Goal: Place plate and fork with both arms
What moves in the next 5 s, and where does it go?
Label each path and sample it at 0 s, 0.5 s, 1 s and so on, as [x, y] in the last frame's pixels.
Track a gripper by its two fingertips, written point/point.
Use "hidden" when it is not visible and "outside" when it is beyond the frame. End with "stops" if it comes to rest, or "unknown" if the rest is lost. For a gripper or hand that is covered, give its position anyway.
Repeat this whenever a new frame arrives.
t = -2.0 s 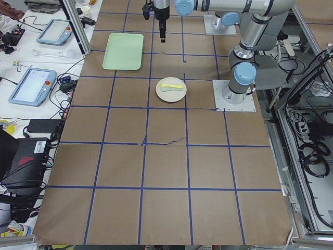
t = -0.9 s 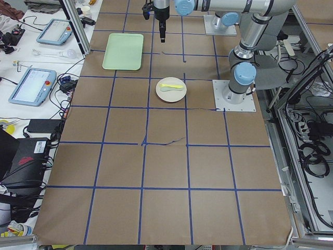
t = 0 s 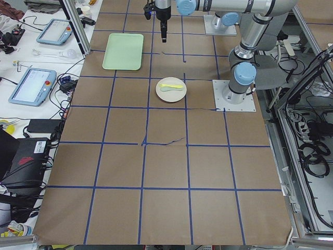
robot's left gripper: [164, 43]/[164, 33] [164, 43]/[164, 33] [163, 44]/[163, 34] [160, 57]/[159, 46] [163, 82]/[161, 70] [168, 103]/[166, 91] [173, 109]/[171, 97] [174, 106]/[172, 96] [176, 106]/[174, 97] [175, 103]/[174, 101] [171, 101]/[171, 100]

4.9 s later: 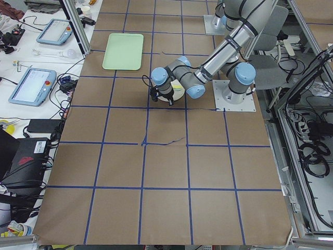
white round plate: [170, 89] [162, 86] [153, 80] [139, 69] [124, 57] hidden hidden hidden [123, 48] stops
yellow plastic fork: [170, 86] [162, 83] [157, 81] hidden hidden hidden hidden hidden hidden hidden [125, 46]
pale green spoon: [170, 89] [162, 86] [157, 84] hidden hidden hidden hidden hidden hidden hidden [125, 49]
robot's left gripper: [173, 102]/[172, 101] [165, 98]/[165, 97] [157, 93]/[156, 92] [142, 84]/[142, 84] [128, 71]/[128, 70] [122, 58]/[122, 57] [123, 57]/[123, 56] [123, 58]/[123, 57] [124, 58]/[124, 58] [124, 59]/[124, 55] [122, 57]/[122, 45]
robot's right gripper: outside outside outside outside outside outside outside outside outside outside [145, 0]/outside

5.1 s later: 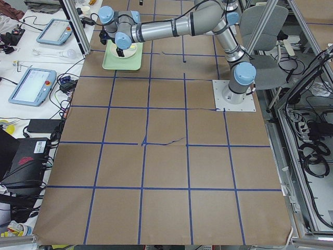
yellow plastic fork: [125, 46] [125, 46] [125, 46] [125, 46] [125, 46] [125, 46] [125, 46] [125, 45] [125, 45] [126, 42] [127, 38]
robot's left gripper: [124, 57]/[124, 45] [137, 50]/[138, 40] [154, 43]/[154, 32] [158, 50]/[158, 39] [163, 49]/[161, 39] [163, 50]/[161, 40] [163, 51]/[161, 41] [165, 52]/[163, 42] stops
robot's right gripper: [141, 6]/outside [132, 27]/[133, 20] [125, 40]/[126, 35] [124, 44]/[125, 41] [125, 46]/[126, 43] [125, 47]/[126, 44] [125, 47]/[126, 45] [126, 48]/[127, 46] [127, 47]/[127, 47] [127, 43]/[127, 42] [128, 37]/[129, 36]

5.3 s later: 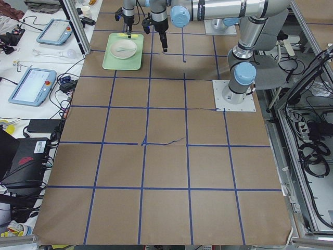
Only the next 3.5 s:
robot's right gripper: [130, 38]/[130, 37] [130, 39]/[130, 36] [130, 33]/[131, 27] [137, 14]/[139, 7] outside outside stops

